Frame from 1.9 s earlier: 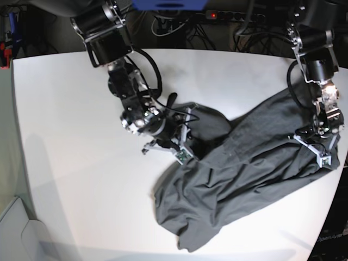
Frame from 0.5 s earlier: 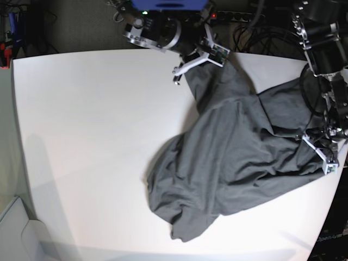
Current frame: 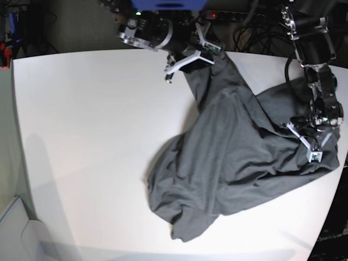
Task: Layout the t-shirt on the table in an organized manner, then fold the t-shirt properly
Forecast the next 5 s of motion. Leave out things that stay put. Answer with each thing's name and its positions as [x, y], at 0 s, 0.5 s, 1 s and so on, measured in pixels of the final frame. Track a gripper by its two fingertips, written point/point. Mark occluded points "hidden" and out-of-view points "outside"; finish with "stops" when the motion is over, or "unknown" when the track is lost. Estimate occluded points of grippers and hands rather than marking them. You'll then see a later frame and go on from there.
dark grey t-shirt: [239, 151] [239, 147] [242, 142] [246, 140] [258, 135] [269, 133] [275, 132] [275, 132] [268, 133] [241, 138] [238, 138]
robot's left gripper: [300, 134]/[300, 134] [306, 118]/[306, 118] [337, 121]/[337, 121] [267, 146]/[267, 146] [282, 135]/[281, 135] [306, 125]/[306, 125] [305, 125]/[305, 125] [305, 125]/[304, 125] [309, 141]/[308, 141] [304, 138]/[304, 138] [286, 130]/[286, 130]
robot's right gripper: [217, 43]/[210, 60] [188, 84]/[177, 100] [177, 101]/[165, 117] [176, 99]/[164, 114] [164, 108]/[151, 122] [197, 110]/[186, 124] [222, 130]/[212, 143] [215, 135]/[206, 147] [204, 147]/[202, 148] [143, 184]/[142, 185] [136, 183]/[128, 191]

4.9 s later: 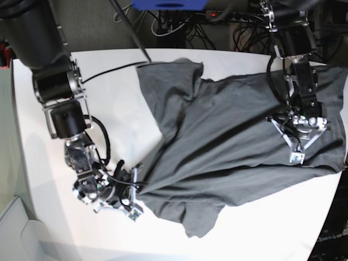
dark grey t-shirt: [238, 138] [238, 138] [243, 141] [250, 141] stops
robot's left gripper: [292, 131]/[291, 131] [235, 156]/[235, 156] [230, 154]/[230, 154] [249, 143]/[249, 143] [249, 143]/[249, 143] [269, 164]/[269, 164] [292, 127]/[291, 127] stops
robot's right gripper: [138, 186]/[133, 191] [145, 147]/[132, 163] [154, 124]/[141, 140] [184, 105]/[171, 119] [186, 95]/[185, 96] [188, 95]/[187, 96] [184, 92]/[180, 97] [188, 121]/[177, 135] [174, 139]/[164, 150] [182, 146]/[172, 155] [200, 163]/[198, 166]

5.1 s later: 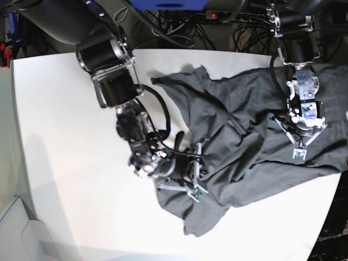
robot's right gripper: [205, 168]/[203, 170] [231, 168]/[230, 171] [221, 177]/[210, 188] [206, 142]/[194, 153] [200, 141]/[188, 149] [200, 148]/[199, 149] [229, 152]/[229, 153] [245, 151]/[245, 151] [252, 131]/[252, 131] [247, 144]/[247, 145] [252, 139]/[248, 147]

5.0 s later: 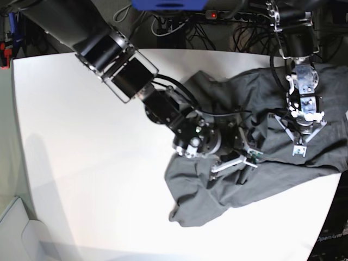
dark grey t-shirt: [252, 139] [252, 139] [252, 139] [252, 139] [252, 139] [250, 137] [247, 134] [246, 134] [246, 133] [246, 132] [249, 130]
robot's left gripper: [290, 122]/[289, 122] [289, 123]/[289, 123] [288, 123]/[288, 123] [288, 122]/[288, 122] [288, 122]/[288, 122] [288, 123]/[288, 123] [284, 124]/[284, 124] [267, 135]/[266, 135] [199, 165]/[198, 165] [183, 159]/[183, 159] [202, 169]/[198, 169]
robot's right gripper: [252, 139]/[248, 147] [231, 138]/[219, 157] [194, 120]/[181, 135] [191, 128]/[179, 142] [189, 125]/[187, 127] [160, 115]/[159, 115] [145, 94]/[144, 94] [161, 76]/[160, 77] [161, 72]/[160, 73] [165, 73]/[164, 74] [166, 58]/[165, 59]

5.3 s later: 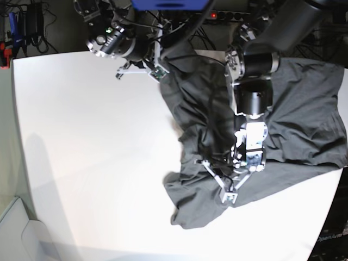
dark grey t-shirt: [251, 129] [248, 128] [244, 127] [241, 126] [241, 126] [241, 126] [236, 126] [222, 125] [218, 125] stops
robot's left gripper: [218, 173]/[213, 173] [242, 191]/[236, 191] [266, 134]/[262, 133] [276, 131]/[271, 130] [282, 128]/[277, 126] [280, 101]/[275, 99] [289, 87]/[284, 84] [289, 85]/[284, 83] [291, 92]/[286, 90] [300, 71]/[295, 69] [281, 64]/[277, 61]
robot's right gripper: [165, 58]/[164, 59] [149, 66]/[148, 67] [135, 83]/[134, 83] [128, 113]/[126, 115] [173, 167]/[172, 168] [201, 149]/[200, 150] [170, 147]/[169, 147] [119, 156]/[118, 156] [134, 170]/[133, 171] [200, 144]/[199, 145] [197, 125]/[196, 126]

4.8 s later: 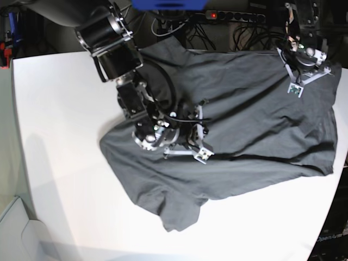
dark grey t-shirt: [216, 125] [215, 125] [215, 125] [215, 123] [215, 120] [216, 120] [216, 120] [212, 120] [203, 118] [196, 118] [197, 120]
robot's left gripper: [296, 66]/[291, 64] [289, 83]/[284, 80] [311, 107]/[306, 105] [309, 95]/[304, 93] [320, 72]/[315, 70] [332, 106]/[327, 105] [300, 126]/[295, 126] [295, 115]/[291, 115] [297, 111]/[292, 111] [304, 111]/[299, 110] [314, 128]/[309, 128]
robot's right gripper: [205, 129]/[204, 130] [188, 127]/[187, 128] [186, 127]/[185, 128] [179, 129]/[178, 130] [165, 138]/[165, 139] [166, 138]/[165, 138] [166, 136]/[165, 136] [155, 138]/[154, 138] [132, 143]/[131, 144] [124, 144]/[123, 144] [159, 154]/[158, 155]

